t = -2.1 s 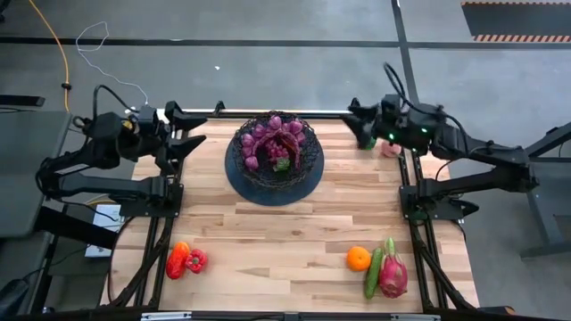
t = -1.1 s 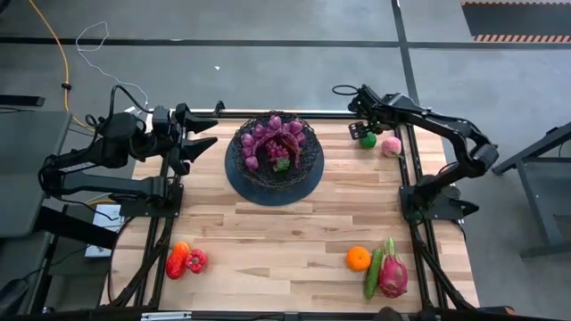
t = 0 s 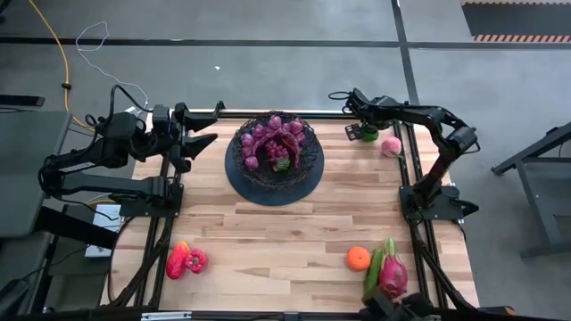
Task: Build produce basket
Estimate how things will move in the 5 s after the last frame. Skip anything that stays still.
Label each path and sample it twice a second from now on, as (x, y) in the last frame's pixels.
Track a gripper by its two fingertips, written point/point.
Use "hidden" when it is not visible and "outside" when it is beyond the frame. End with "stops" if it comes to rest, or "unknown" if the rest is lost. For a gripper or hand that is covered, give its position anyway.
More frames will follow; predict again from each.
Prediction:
green lime: (368, 134) (365, 113) (341, 127) (335, 127) (304, 152) (289, 160) (292, 156) (290, 161) (285, 169) (279, 175) (277, 176)
robot's right gripper: (362, 135)/(375, 130) (361, 120)/(372, 117) (341, 131)/(346, 123) (339, 132)/(342, 123) (296, 159)/(299, 149) (294, 164)/(300, 153) (297, 158)/(304, 147) (300, 156)/(308, 145) (301, 149)/(314, 131) (335, 148)/(350, 134) (342, 145)/(352, 131)

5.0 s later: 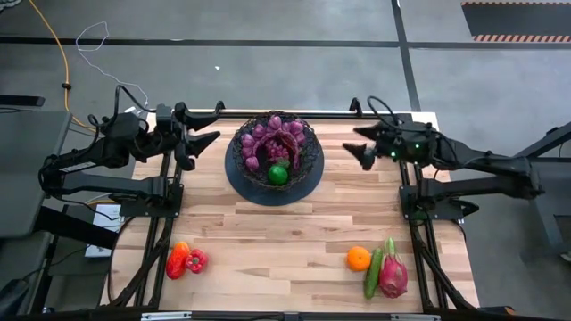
pink peach: hidden (391, 147) (391, 147) (390, 147) (389, 146) (365, 137) (342, 128) (339, 137) (324, 144) (303, 148) (294, 154)
robot's left gripper: (218, 118)/(220, 133) (219, 120)/(221, 135) (220, 120)/(221, 135) (220, 121)/(221, 135) (219, 119)/(221, 133) (219, 119)/(221, 133) (219, 119)/(221, 133) (219, 117)/(221, 131) (218, 115)/(221, 129) (215, 109)/(219, 123) (212, 104)/(218, 117)
robot's right gripper: (342, 145)/(352, 131) (354, 135)/(373, 131) (382, 140)/(404, 146) (381, 137)/(400, 145) (379, 148)/(398, 154) (379, 136)/(394, 138) (333, 138)/(336, 131) (330, 151)/(331, 142) (328, 147)/(329, 139) (298, 159)/(305, 147) (288, 166)/(298, 153)

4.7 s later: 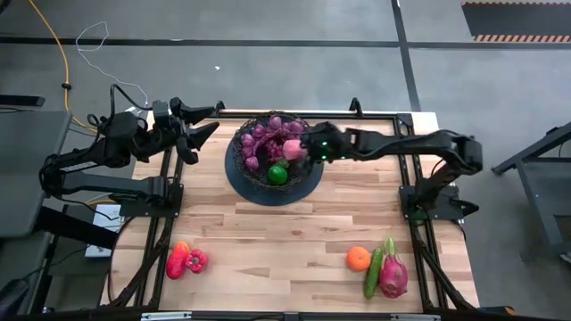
pink peach: (294, 150) (294, 156) (294, 163) stops
robot's left gripper: (215, 109)/(219, 123) (212, 104)/(217, 116) (211, 102)/(217, 114) (220, 120)/(221, 136) (233, 126)/(234, 142) (239, 128)/(240, 144) (236, 176)/(236, 191) (199, 238)/(198, 260) (192, 257)/(190, 282) (199, 251)/(196, 279) (201, 250)/(191, 275)
robot's right gripper: (289, 162)/(297, 150) (286, 170)/(296, 157) (287, 170)/(297, 154) (311, 161)/(320, 144) (320, 165)/(325, 146) (322, 162)/(324, 140) (338, 156)/(339, 133) (340, 151)/(342, 129) stops

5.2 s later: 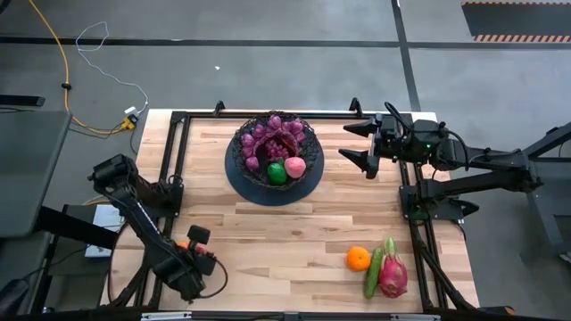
red bell pepper: (199, 256) (201, 252) (207, 251) (230, 204) (253, 157) (260, 149) (261, 148) (261, 147) (260, 141) (257, 145) (260, 152)
robot's left gripper: (202, 244)/(193, 268) (207, 240)/(197, 263) (212, 244)/(204, 258) (241, 185)/(239, 204) (259, 136)/(261, 151) (266, 143)/(267, 154) (267, 142)/(268, 153) (267, 144)/(268, 155) (265, 139)/(266, 150) (257, 141)/(264, 153) (260, 150)/(266, 164)
robot's right gripper: (339, 150)/(343, 129) (339, 150)/(343, 129) (339, 148)/(343, 128) (339, 144)/(345, 124) (339, 147)/(344, 128) (334, 154)/(338, 133) (322, 158)/(326, 135) (322, 153)/(328, 131) stops

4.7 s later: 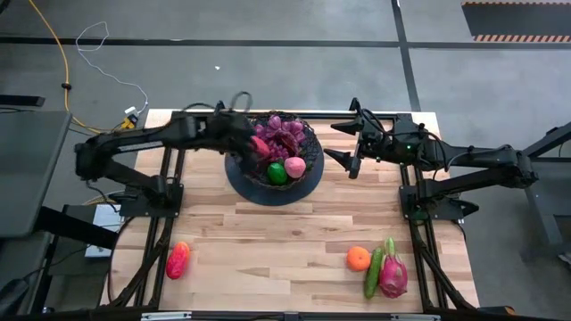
red bell pepper: (256, 148) (262, 154) (263, 160) stops
robot's left gripper: (255, 144)/(262, 157) (261, 149)/(267, 165) (258, 138)/(264, 159) (248, 129)/(253, 149) (239, 132)/(242, 153) (239, 131)/(242, 154) (238, 131)/(242, 153) (237, 128)/(242, 150) (238, 130)/(241, 148) (236, 126)/(241, 145) (236, 126)/(241, 145)
robot's right gripper: (324, 150)/(330, 127) (324, 150)/(330, 127) (324, 148)/(330, 127) (324, 148)/(330, 128) (325, 146)/(328, 132) (339, 220)/(354, 212) (355, 250)/(376, 239) (355, 244)/(375, 231) (357, 248)/(378, 237) (348, 255)/(370, 252) (348, 258)/(371, 260)

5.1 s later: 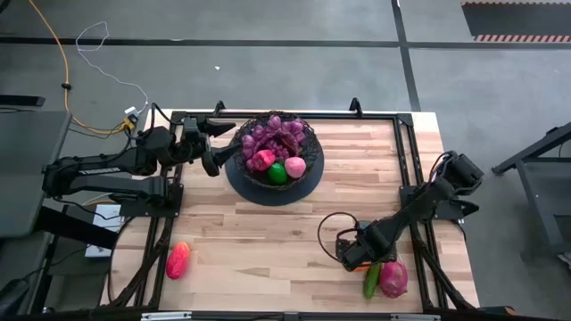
orange: (360, 259) (359, 257) (342, 222) (306, 147) (304, 132) (301, 139) (300, 143) stops
robot's right gripper: (350, 256)/(373, 258) (350, 257)/(371, 259) (330, 224)/(346, 220) (301, 158)/(303, 145) (299, 138)/(300, 124) (296, 149)/(302, 135) (297, 152)/(302, 136) (300, 155)/(304, 135) (310, 148)/(317, 129) (326, 153)/(333, 140) (343, 185)/(354, 173)

